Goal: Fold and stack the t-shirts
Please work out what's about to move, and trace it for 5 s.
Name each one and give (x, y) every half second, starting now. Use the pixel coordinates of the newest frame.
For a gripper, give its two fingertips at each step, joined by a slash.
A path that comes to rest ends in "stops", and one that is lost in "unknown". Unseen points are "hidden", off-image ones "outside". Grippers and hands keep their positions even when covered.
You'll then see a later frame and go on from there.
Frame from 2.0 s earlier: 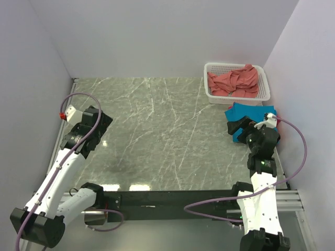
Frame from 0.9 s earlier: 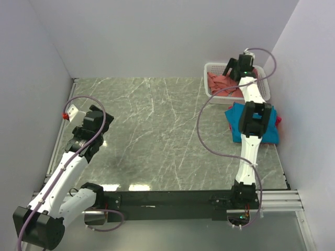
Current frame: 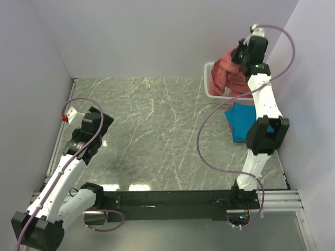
salmon red t-shirt: (231, 73) (164, 71) (161, 110) (160, 128) (161, 127) (161, 126) (165, 126) (174, 129) (173, 128) (169, 128) (167, 127)
robot's left gripper: (96, 131)/(107, 116) (96, 134)/(106, 119) (98, 139)/(108, 123) (104, 150)/(115, 135) (100, 152)/(110, 136) (102, 153)/(113, 138) (110, 152)/(122, 139) (113, 153)/(125, 142) (123, 140)/(123, 140) (124, 115)/(124, 115) (123, 113)/(137, 104)
robot's right gripper: (232, 54)/(232, 54) (181, 40)/(181, 40) (189, 117)/(201, 117) (144, 147)/(155, 139) (142, 160)/(152, 152) (151, 156)/(151, 156) (199, 128)/(199, 128) (226, 130)/(226, 130) (222, 130)/(222, 130) stops

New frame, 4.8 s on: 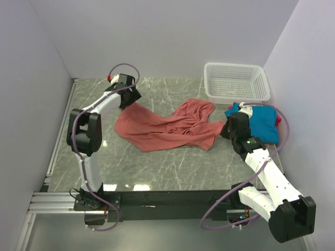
salmon red t-shirt: (167, 127) (167, 127) (168, 127) (173, 122) (164, 124) (153, 121) (150, 62) (159, 89) (155, 117) (154, 120) (154, 120)
robot's left gripper: (126, 106)/(137, 98) (111, 132)/(125, 121) (120, 136)/(124, 134) (115, 117)/(115, 117) (77, 91)/(77, 91) (76, 58)/(76, 58) (60, 26)/(60, 26) (84, 89)/(84, 89) (99, 138)/(109, 124) (110, 168)/(123, 154) (112, 180)/(123, 168)
robot's right gripper: (224, 128)/(224, 128) (223, 128)/(223, 128) (222, 128)/(222, 128) (228, 119)/(228, 119) (266, 99)/(266, 99) (256, 63)/(256, 63) (231, 3)/(231, 3) (232, 79)/(232, 79) (215, 135)/(215, 135) (215, 139)/(215, 139) (214, 140)/(214, 140)

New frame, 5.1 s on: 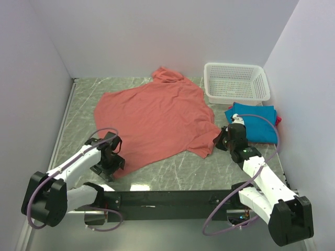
salmon red t-shirt: (154, 120) (154, 121) (154, 127) (154, 129) (156, 133) (155, 133) (154, 129) (153, 123) (154, 121) stops
robot's left gripper: (113, 180)/(122, 169) (116, 174)/(116, 174) (104, 169)/(104, 169) (100, 164)/(100, 163) (95, 167)/(95, 167) (98, 166)/(98, 166) (98, 157)/(98, 157) (96, 150)/(96, 150) (96, 145)/(96, 145) (93, 147)/(98, 134) (90, 142)/(96, 126)
robot's right gripper: (214, 140)/(214, 140) (211, 143)/(211, 143) (195, 175)/(195, 175) (201, 175)/(201, 175) (203, 186)/(203, 186) (203, 175)/(203, 175) (202, 149)/(202, 149) (200, 131)/(200, 131) (197, 121)/(197, 121) (188, 106)/(190, 107) (183, 117)/(196, 119)

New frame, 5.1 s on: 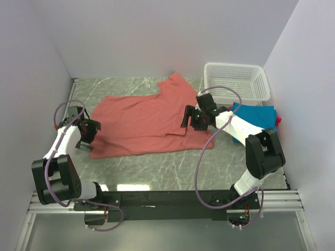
robot's left gripper: (93, 147)/(99, 130) (94, 150)/(101, 133) (93, 151)/(100, 134) (92, 151)/(100, 135) (92, 151)/(100, 135) (92, 151)/(100, 134) (92, 150)/(100, 134) (92, 150)/(100, 134) (95, 146)/(102, 130) (96, 145)/(104, 129) (104, 141)/(112, 126)
robot's right gripper: (181, 126)/(193, 129) (177, 130)/(186, 132) (177, 132)/(182, 133) (179, 136)/(183, 136) (179, 139)/(183, 139) (180, 135)/(180, 135) (174, 121)/(174, 121) (168, 117)/(177, 117) (171, 124)/(181, 124) (171, 114)/(181, 114) (191, 137)/(201, 139)

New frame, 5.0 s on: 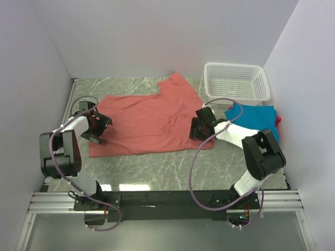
salmon red t-shirt: (155, 121) (155, 134) (157, 135) (157, 135) (157, 135) (157, 135) stops
robot's left gripper: (104, 140)/(112, 126) (98, 158)/(106, 142) (90, 136)/(98, 120) (97, 114)/(106, 103) (103, 112)/(112, 106) (109, 113)/(110, 113) (109, 115)/(110, 115) (109, 116)/(109, 116) (109, 116)/(109, 116) (109, 116)/(109, 116) (105, 113)/(105, 113)
robot's right gripper: (191, 137)/(201, 139) (196, 152)/(206, 157) (193, 122)/(205, 127) (181, 86)/(193, 88) (182, 84)/(194, 85) (179, 84)/(189, 87) (183, 91)/(193, 95) (186, 91)/(196, 93) (186, 97)/(193, 97) (189, 97)/(189, 97) (191, 99)/(191, 99)

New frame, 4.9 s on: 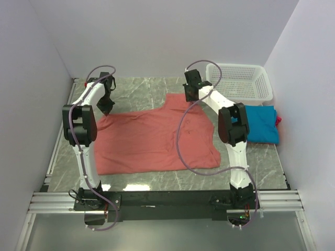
salmon red t-shirt: (155, 138) (155, 138) (154, 142) (153, 148) (153, 150) (150, 151) (144, 152) (138, 153) stops
robot's left gripper: (106, 115)/(107, 115) (102, 110)/(103, 110) (105, 124)/(105, 124) (102, 132)/(102, 132) (97, 161)/(104, 153) (96, 147)/(105, 137) (107, 149)/(120, 138) (77, 164)/(83, 148) (76, 160)/(81, 141) (90, 160)/(98, 144) (84, 173)/(89, 156)
robot's right gripper: (190, 100)/(190, 100) (193, 97)/(193, 97) (195, 106)/(195, 106) (203, 117)/(203, 117) (200, 153)/(207, 153) (188, 136)/(202, 136) (180, 134)/(193, 135) (189, 142)/(201, 144) (187, 132)/(200, 134) (178, 131)/(188, 132) (183, 142)/(186, 142)

